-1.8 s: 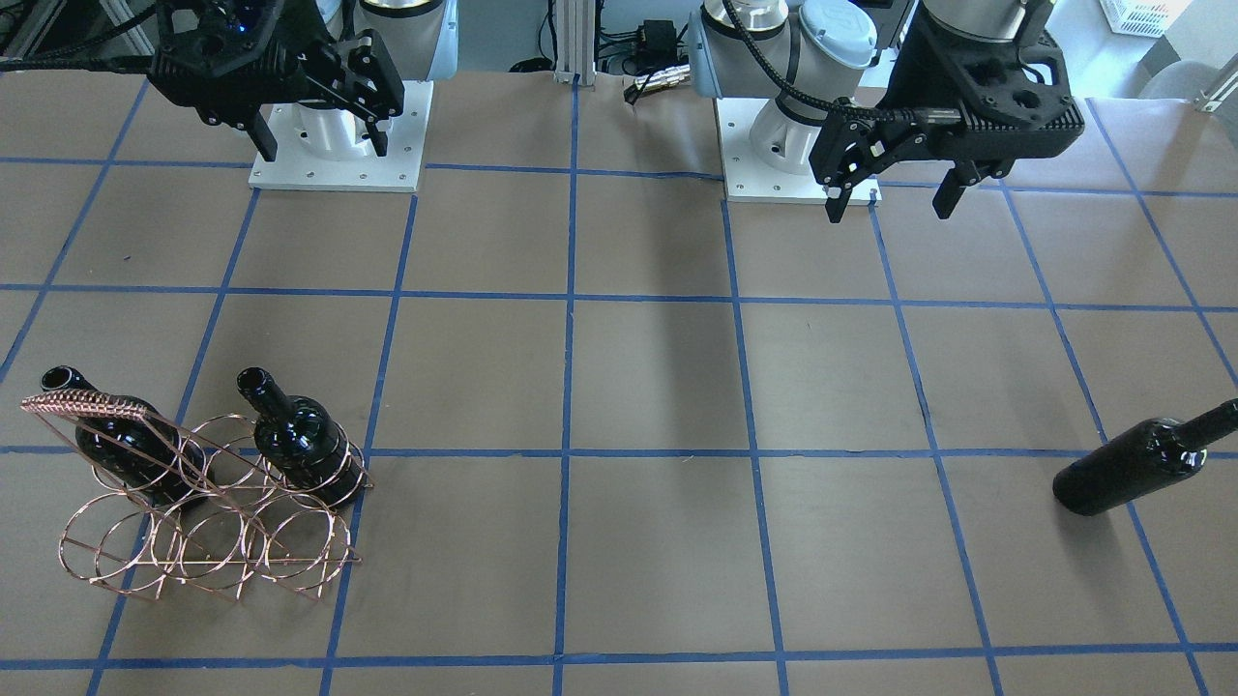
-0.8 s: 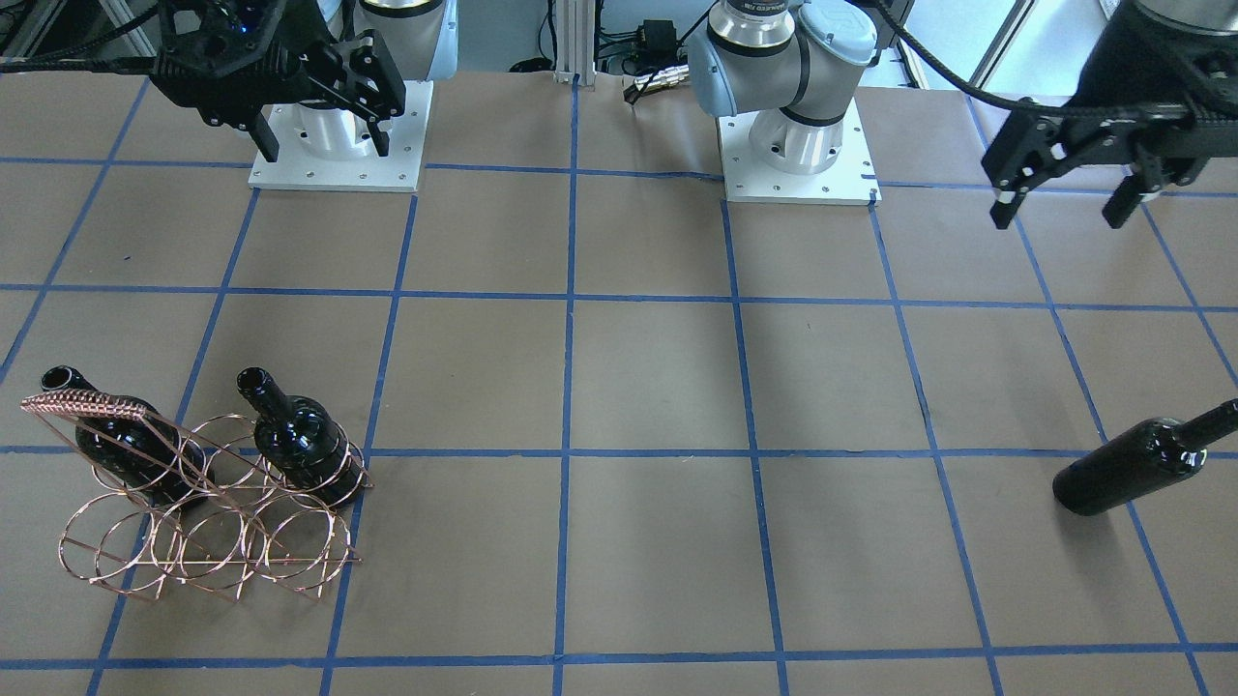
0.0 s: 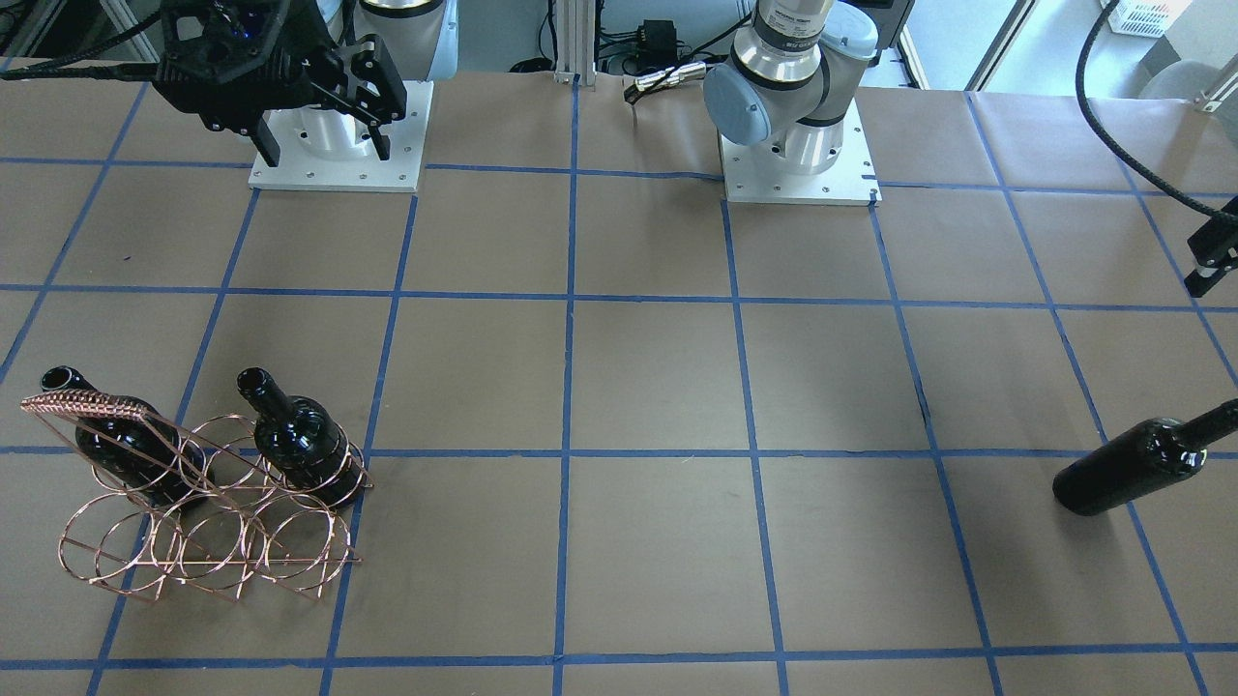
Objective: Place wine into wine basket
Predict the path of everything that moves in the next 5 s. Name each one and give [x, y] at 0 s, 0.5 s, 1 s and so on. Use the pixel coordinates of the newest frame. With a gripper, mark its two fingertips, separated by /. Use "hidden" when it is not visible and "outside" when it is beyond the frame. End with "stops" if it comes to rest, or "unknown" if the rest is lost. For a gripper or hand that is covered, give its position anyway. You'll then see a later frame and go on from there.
robot's left gripper: outside/[1199, 310] outside/[1198, 368] outside/[1189, 406] outside/[1183, 414] outside/[1162, 429] outside/[1167, 432] outside/[1176, 427] [1228, 429]/[1173, 425] [1213, 428]/[1179, 426] stops

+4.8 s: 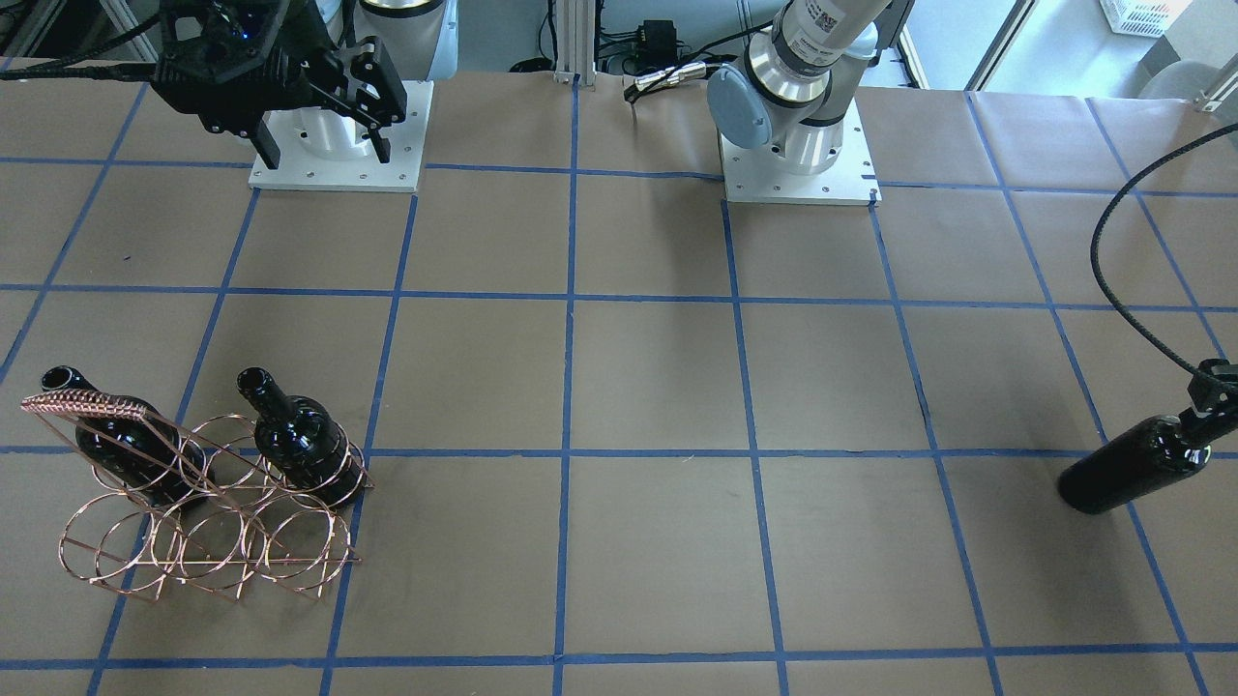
dark wine bottle: [1143, 460] [1116, 440] [1086, 419] [974, 387] [862, 355] [751, 323] [719, 304] [699, 290] [695, 289] stops
robot's left gripper: [1213, 425]/[1186, 423] [1210, 413]/[1182, 412] [1158, 383]/[1130, 382] [1021, 342]/[994, 343] [886, 308]/[859, 314] [772, 270]/[748, 280] [725, 269]/[703, 281] [720, 241]/[698, 253] [727, 239]/[704, 249] [726, 242]/[702, 251] [713, 248]/[690, 256]

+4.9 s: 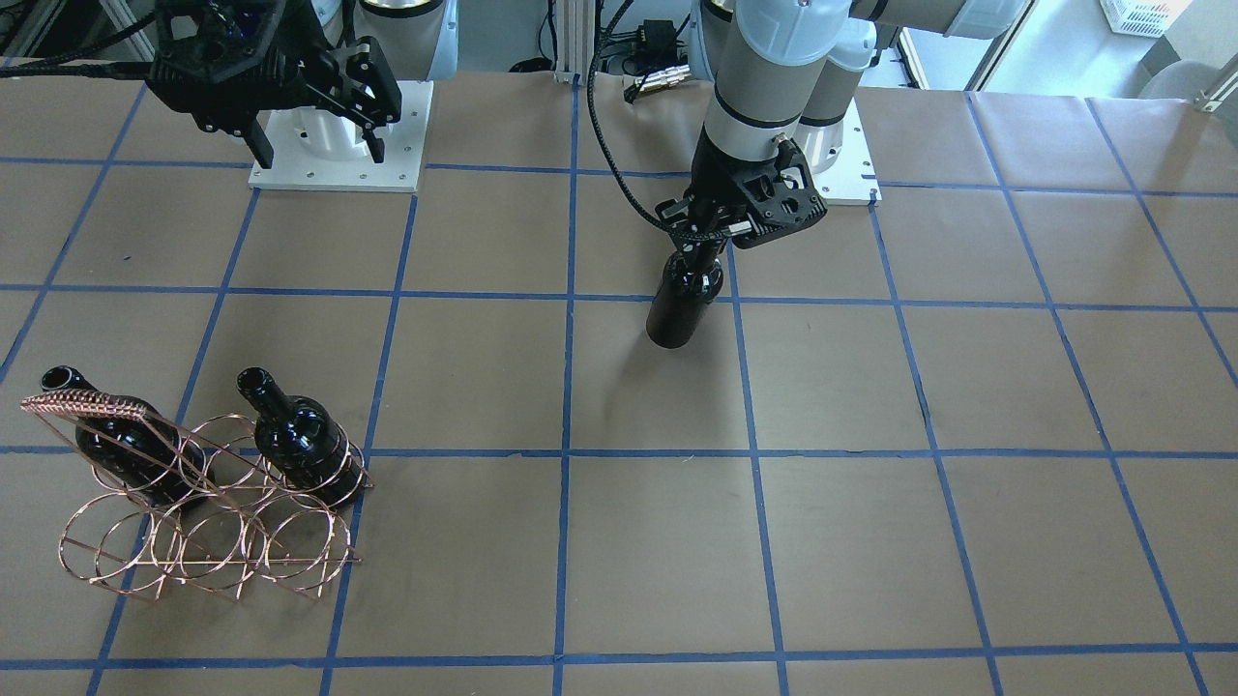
robot's left gripper: [713, 247]/[690, 255] [720, 247]/[696, 255] [718, 249]/[694, 257] [716, 255]/[692, 263] [713, 249]/[690, 257] [718, 244]/[683, 256] [740, 239]/[686, 257] [884, 221]/[799, 237] [1064, 220]/[975, 222] [1101, 216]/[1016, 211] [1102, 215]/[1018, 208]

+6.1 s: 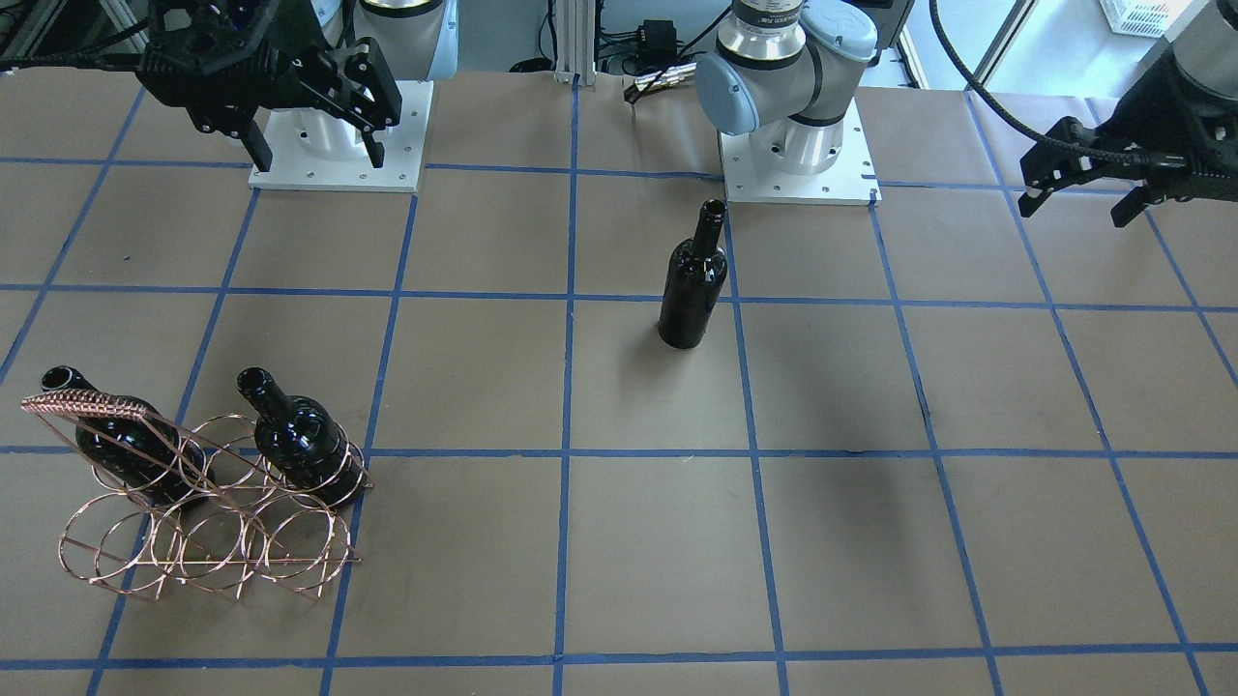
robot's right gripper: [380, 162]/[276, 165] [379, 163]/[274, 165] [377, 164]/[272, 167] [377, 165]/[272, 168] [377, 164]/[272, 166] [377, 163]/[272, 166] [379, 164]/[275, 166] [481, 167]/[385, 163] [651, 152]/[566, 144] [745, 198]/[666, 189] [739, 237]/[666, 230]

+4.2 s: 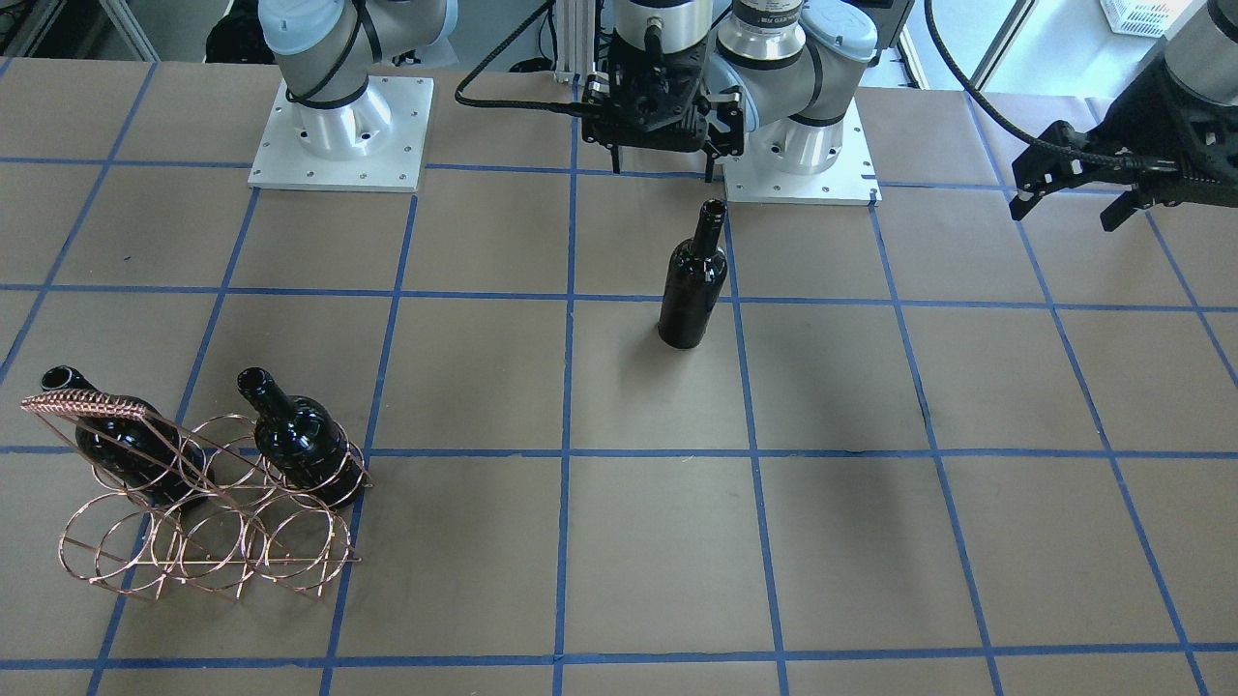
dark wine bottle: [693, 284] [693, 284] [693, 284] [693, 284] [695, 284] [662, 281] [501, 264] [340, 248] [219, 259] [161, 314] [171, 353]
robot's left gripper: [1099, 223]/[1015, 214] [1099, 224]/[1015, 214] [1099, 224]/[1015, 214] [1099, 224]/[1015, 214] [1099, 224]/[1015, 214] [1100, 224]/[1015, 214] [1099, 224]/[1015, 214] [1101, 222]/[1016, 214] [1074, 223]/[991, 222] [989, 221]/[901, 224] [971, 222]/[881, 223]
robot's right gripper: [706, 173]/[623, 164] [749, 217]/[672, 207] [736, 241]/[666, 235] [738, 238]/[669, 232] [724, 240]/[683, 237] [710, 238]/[684, 235] [583, 210]/[553, 207] [347, 175]/[312, 173] [163, 200]/[127, 197] [102, 290]/[64, 286] [103, 336]/[65, 333]

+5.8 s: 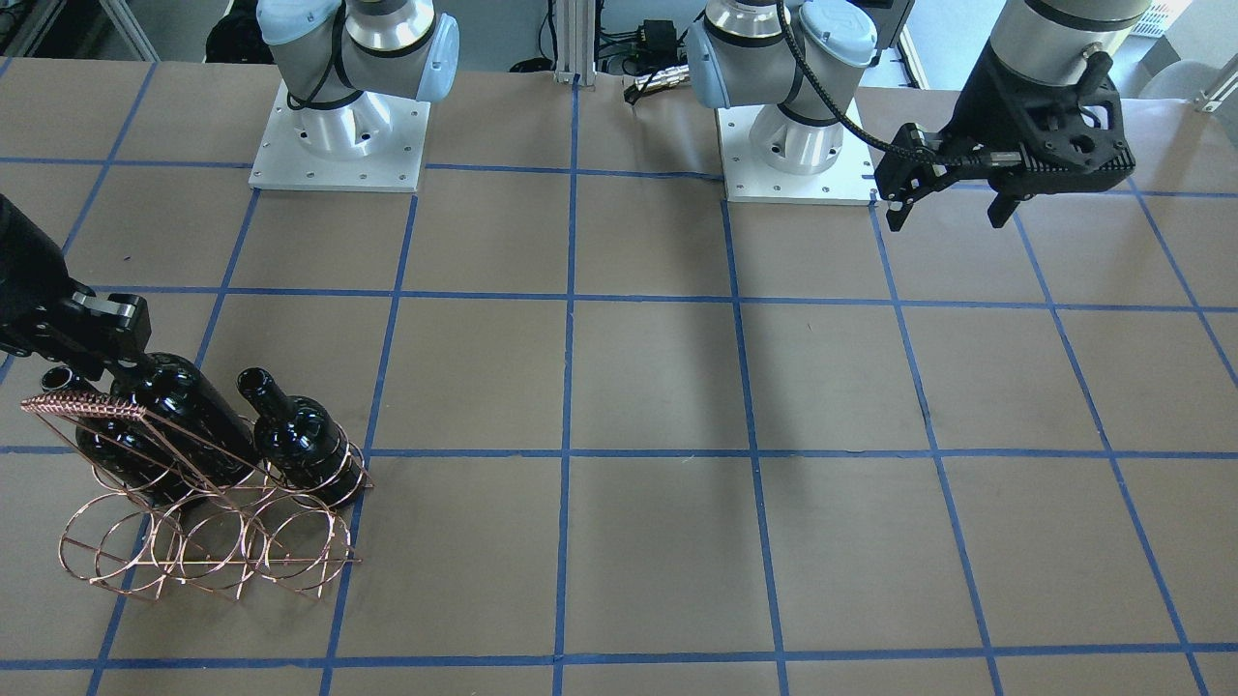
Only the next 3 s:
dark wine bottle: [188, 412] [204, 430] [211, 437] stops
robot's left gripper: [988, 220]/[895, 224] [969, 223]/[876, 227] stops
robot's right gripper: [142, 370]/[105, 367] [161, 380]/[125, 379] [187, 404]/[154, 403] [199, 380]/[113, 381] [255, 215]/[141, 216] [374, 160]/[266, 159] [385, 168]/[279, 169]

